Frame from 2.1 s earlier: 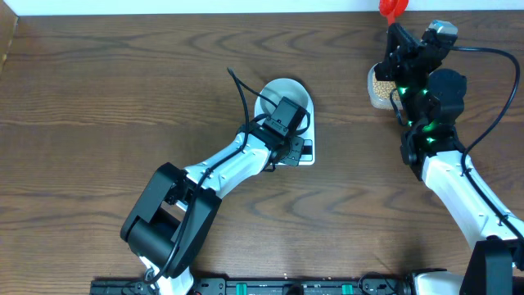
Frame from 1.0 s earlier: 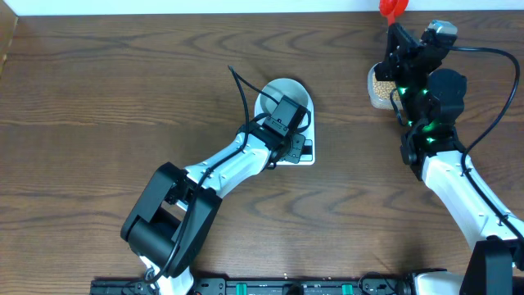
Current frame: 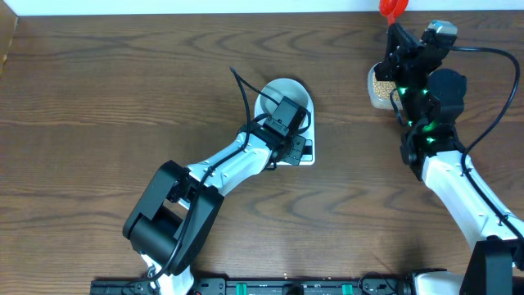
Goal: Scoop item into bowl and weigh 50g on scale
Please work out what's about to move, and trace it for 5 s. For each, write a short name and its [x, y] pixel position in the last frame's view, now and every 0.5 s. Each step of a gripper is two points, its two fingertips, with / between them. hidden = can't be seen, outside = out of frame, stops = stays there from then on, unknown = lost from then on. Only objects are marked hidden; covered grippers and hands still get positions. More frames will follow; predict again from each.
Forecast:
red measuring scoop: [393, 10] [393, 10] [393, 10] [399, 9] [407, 7] [402, 3] [397, 3] [395, 4] [391, 6] stops
robot's left gripper: [290, 146]/[292, 146] [291, 147]/[292, 147] [287, 154]/[288, 154] [268, 130]/[269, 131] [262, 128]/[264, 129] [293, 152]/[294, 153] [288, 141]/[289, 142] [289, 142]/[290, 142] [290, 145]/[291, 146] stops
robot's right gripper: [393, 27]/[393, 27] [393, 28]/[393, 28] [393, 28]/[393, 28] [402, 27]/[402, 27] [404, 20]/[404, 20] [400, 18]/[400, 18] [395, 18]/[395, 18] [394, 19]/[394, 19] [391, 22]/[391, 22] stops

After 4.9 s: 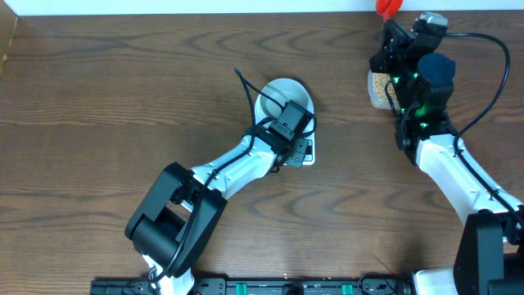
robot's left gripper: [291, 147]/[292, 148] [290, 146]/[291, 147] [289, 147]/[291, 147] [290, 146]/[291, 147] [289, 145]/[290, 145] [291, 146]/[292, 146] [292, 145]/[293, 145] [291, 147]/[292, 147] [287, 145]/[289, 145] [222, 115]/[265, 123] [210, 111]/[245, 132]
robot's right gripper: [388, 24]/[388, 24] [388, 24]/[388, 24] [387, 26]/[387, 26] [387, 26]/[387, 26] [387, 26]/[387, 26] [387, 26]/[387, 26] [387, 26]/[387, 26] [387, 26]/[387, 26] [388, 24]/[388, 24] [393, 11]/[393, 11] [395, 6]/[395, 6]

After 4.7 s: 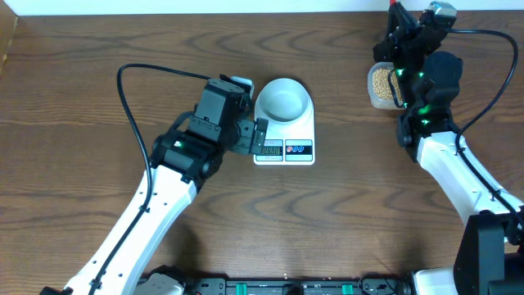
red measuring scoop: [393, 1] [389, 1] [366, 24] [365, 31] [367, 20] [362, 19] [364, 27] [368, 35] [369, 32] stops
robot's left gripper: [219, 114]/[260, 126] [211, 112]/[240, 143] [212, 99]/[238, 137] [209, 99]/[236, 136] [205, 98]/[232, 135] [184, 105]/[214, 137] [198, 110]/[219, 147] [198, 107]/[219, 144] [198, 108]/[219, 145] [199, 113]/[220, 149] [200, 113]/[219, 150]
robot's right gripper: [394, 7]/[394, 7] [394, 6]/[394, 6] [359, 37]/[359, 37] [379, 54]/[379, 54] [375, 33]/[375, 33] [372, 33]/[372, 33] [374, 46]/[374, 46] [379, 50]/[379, 50] stops

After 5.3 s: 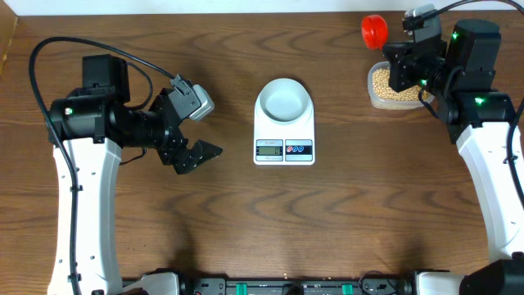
red measuring scoop: [375, 34] [410, 57] [408, 73] [402, 81] [401, 82] [400, 82] [400, 83] [403, 81] [410, 78] stops
robot's right gripper: [385, 48]/[385, 48] [413, 71]/[413, 71] [408, 88]/[408, 88] [400, 98]/[400, 98] [399, 98]/[399, 98] [397, 99]/[397, 99] [398, 101]/[398, 101] [404, 100]/[404, 100] [414, 94]/[414, 94] [419, 88]/[419, 88] [419, 94]/[419, 94]

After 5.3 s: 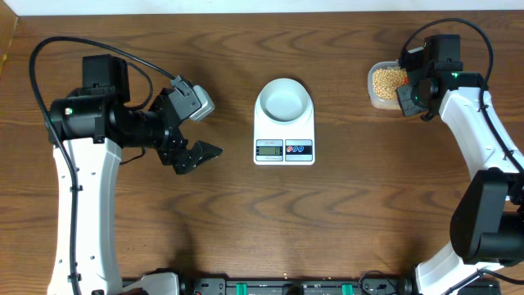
red measuring scoop: [410, 81] [405, 83] [401, 83] [399, 84] [400, 86] [401, 88] [403, 88] [405, 88] [407, 88] [410, 88] [413, 86]
robot's right gripper: [412, 98]/[412, 98] [403, 99]/[403, 99] [398, 100]/[398, 100] [392, 100]/[392, 100] [394, 99]/[394, 99] [401, 98]/[401, 98] [407, 98]/[407, 98] [408, 99]/[408, 99] [415, 98]/[415, 98] [421, 97]/[421, 97] [429, 96]/[429, 96]

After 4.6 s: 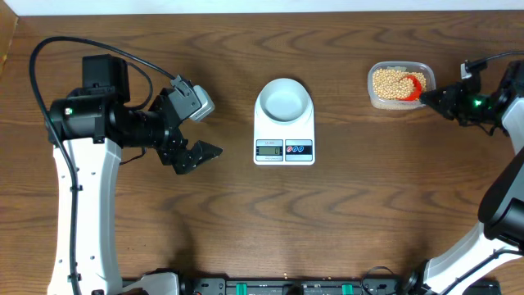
red measuring scoop: [410, 88] [414, 86] [418, 84] [412, 79] [407, 74] [402, 70] [360, 69] [326, 71] [307, 77] [298, 79] [297, 79]
robot's right gripper: [423, 97]/[423, 97] [432, 96]/[432, 96] [433, 94]/[433, 94] [432, 92]/[432, 92] [432, 88]/[432, 88] [419, 80]/[419, 80] [375, 76]/[375, 76] [339, 79]/[339, 79] [320, 85]/[320, 85] stops

